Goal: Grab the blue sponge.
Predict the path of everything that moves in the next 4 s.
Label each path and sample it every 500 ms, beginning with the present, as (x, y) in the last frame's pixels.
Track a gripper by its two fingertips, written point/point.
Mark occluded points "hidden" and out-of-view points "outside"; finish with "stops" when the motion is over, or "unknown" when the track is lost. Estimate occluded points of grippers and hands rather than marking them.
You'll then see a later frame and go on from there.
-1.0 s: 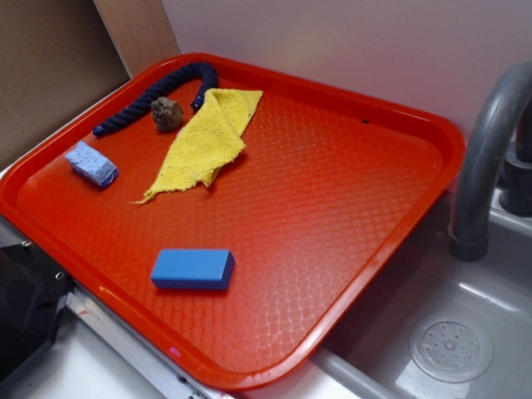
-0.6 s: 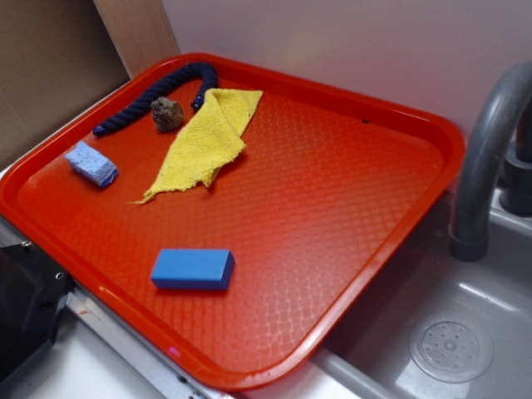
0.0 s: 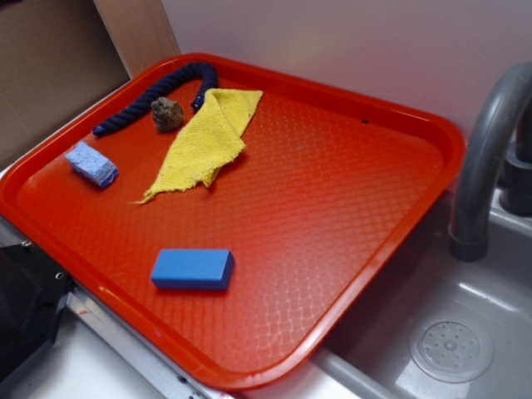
blue sponge: (91, 165) (91, 165) (91, 165) (91, 165) (98, 162) (106, 159) (103, 138) (94, 108) (74, 52)
robot's right gripper: outside (9, 51)/(71, 19) (23, 128)/(75, 92) (51, 150)/(99, 116) (60, 164)/(106, 133) (90, 155)/(123, 132) (102, 151)/(130, 134) (112, 94)/(148, 82) (123, 45)/(155, 38)

